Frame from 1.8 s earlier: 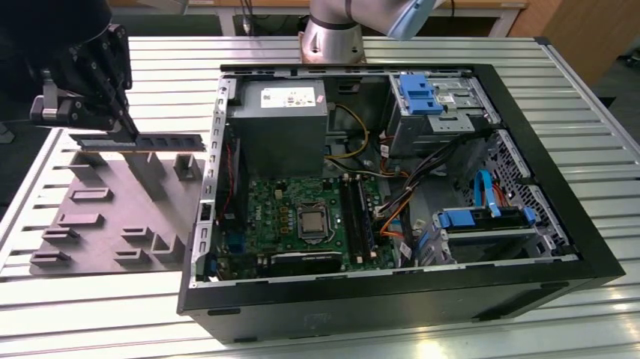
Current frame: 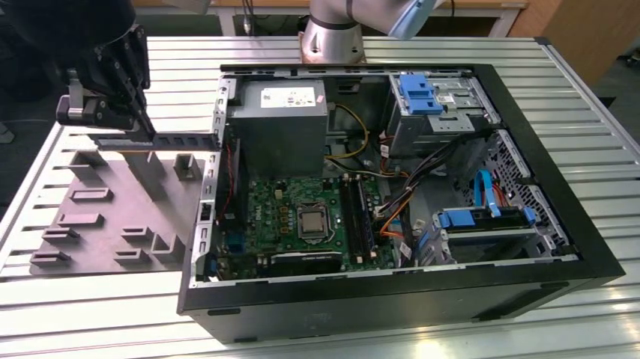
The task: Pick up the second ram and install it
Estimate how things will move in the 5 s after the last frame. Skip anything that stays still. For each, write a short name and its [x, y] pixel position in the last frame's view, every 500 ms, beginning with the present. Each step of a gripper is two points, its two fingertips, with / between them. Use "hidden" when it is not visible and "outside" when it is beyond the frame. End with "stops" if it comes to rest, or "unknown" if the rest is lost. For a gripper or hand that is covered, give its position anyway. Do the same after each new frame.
blue RAM stick: [154, 143] [159, 142] [164, 142] [169, 142] [174, 142] [178, 142] [183, 141] [188, 141] [194, 141] [199, 140] [204, 140]
gripper: [147, 144]/[147, 145] [152, 144]/[151, 145] [156, 143]/[156, 145] [161, 143]/[161, 144] [166, 143]/[165, 144] [171, 143]/[170, 144] [176, 143]/[175, 144] [181, 142]/[181, 144] [186, 142]/[186, 144] [191, 142]/[191, 143] [196, 142]/[196, 143]

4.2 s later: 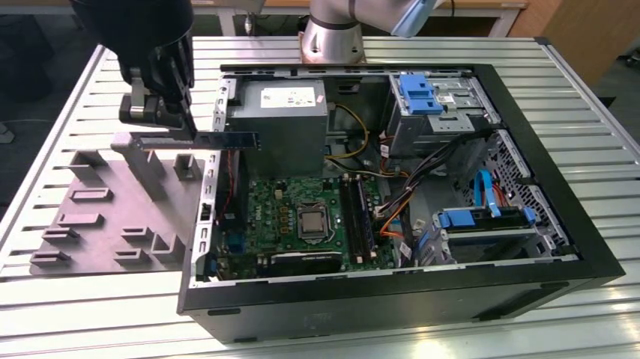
blue RAM stick: [196, 141] [201, 140] [206, 140] [211, 140] [216, 140] [221, 140] [226, 140] [230, 140] [235, 139] [240, 139] [245, 138]
gripper: [188, 142]/[188, 143] [193, 142]/[193, 143] [198, 142]/[198, 143] [203, 142]/[203, 143] [208, 141]/[208, 143] [213, 141]/[213, 142] [218, 141]/[218, 142] [223, 141]/[222, 142] [227, 141]/[227, 142] [232, 140]/[232, 142] [237, 140]/[237, 142]

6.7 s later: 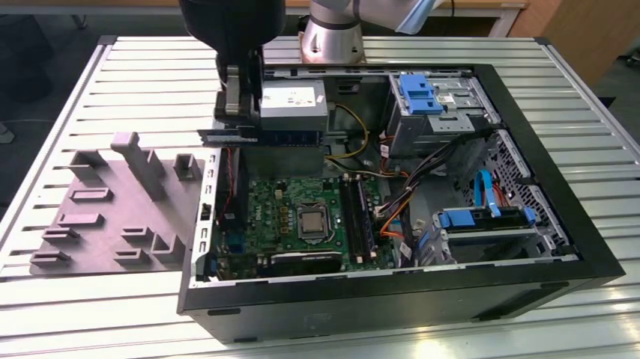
blue RAM stick: [260, 138] [264, 138] [268, 138] [272, 138] [275, 138] [279, 138] [282, 138] [284, 138] [286, 139] stops
gripper: [252, 140]/[252, 141] [257, 139]/[256, 141] [261, 139]/[260, 141] [265, 139]/[265, 140] [268, 139]/[268, 140] [271, 139]/[271, 140] [274, 139]/[274, 140] [277, 139]/[277, 140] [280, 139]/[280, 141] stops

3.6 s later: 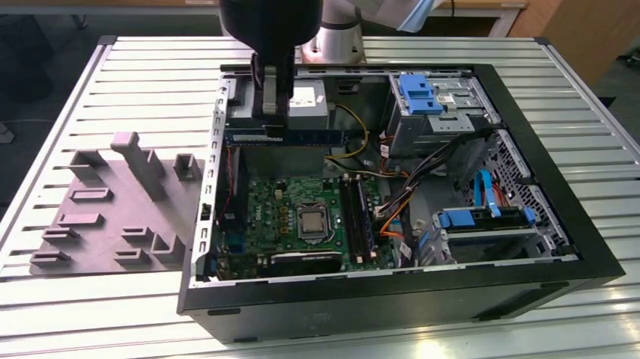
blue RAM stick: [285, 138] [287, 139] [289, 140] [290, 142] [291, 142] [293, 143] [295, 144] [296, 145] [298, 146] [301, 147] [303, 148]
gripper: [278, 139]/[278, 140] [281, 140]/[280, 141] [282, 141]/[282, 142] [283, 143]/[283, 144] [285, 144]/[285, 145] [286, 145]/[286, 146] [288, 146]/[288, 148] [290, 147]/[289, 148] [292, 147]/[292, 149] [295, 148]/[295, 149] [297, 149]/[297, 150]

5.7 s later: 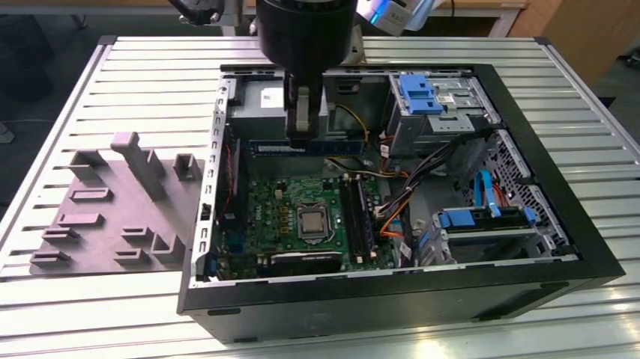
blue RAM stick: [307, 149] [310, 149] [313, 150] [315, 150] [318, 151] [321, 152] [324, 153] [326, 154] [328, 154] stops
gripper: [301, 149]/[301, 151] [303, 150]/[303, 151] [306, 151]/[306, 152] [309, 151]/[309, 153] [312, 152]/[312, 153] [315, 153]/[315, 154] [317, 153]/[317, 154] [319, 154]/[319, 155] [321, 155]/[321, 156] stops

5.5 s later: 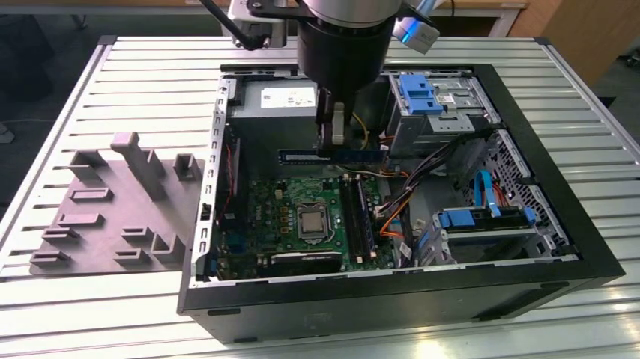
blue RAM stick: [333, 157] [333, 159] [333, 162] [333, 164] [333, 166] stops

